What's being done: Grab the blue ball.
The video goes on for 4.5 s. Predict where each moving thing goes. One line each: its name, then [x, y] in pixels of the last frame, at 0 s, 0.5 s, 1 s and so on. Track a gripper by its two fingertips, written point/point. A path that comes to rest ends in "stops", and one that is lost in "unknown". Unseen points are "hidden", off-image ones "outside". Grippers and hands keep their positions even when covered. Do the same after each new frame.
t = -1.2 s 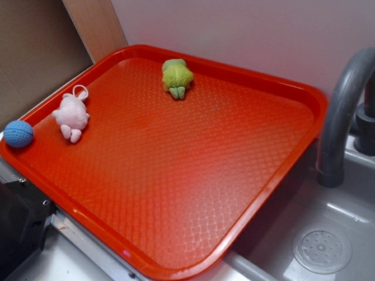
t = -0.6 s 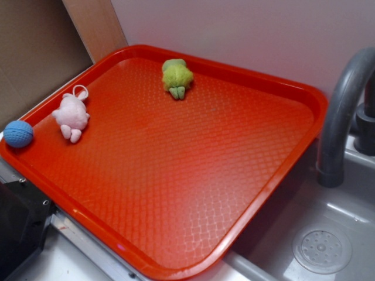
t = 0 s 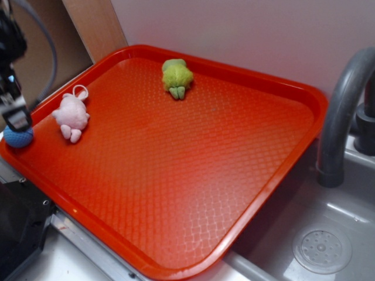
blue ball: [18, 134] [18, 134] [18, 134] [18, 134] [18, 134] [17, 135] [17, 136] [17, 137] [32, 122] [67, 84]
robot's right gripper: [21, 90]/[31, 115] [19, 99]/[36, 126] [23, 101]/[39, 127] [32, 106]/[53, 132] [29, 107]/[50, 132] [19, 113]/[38, 140] [8, 122]/[26, 147] [17, 127]/[28, 144] [24, 126]/[34, 140] [71, 73]/[84, 84]

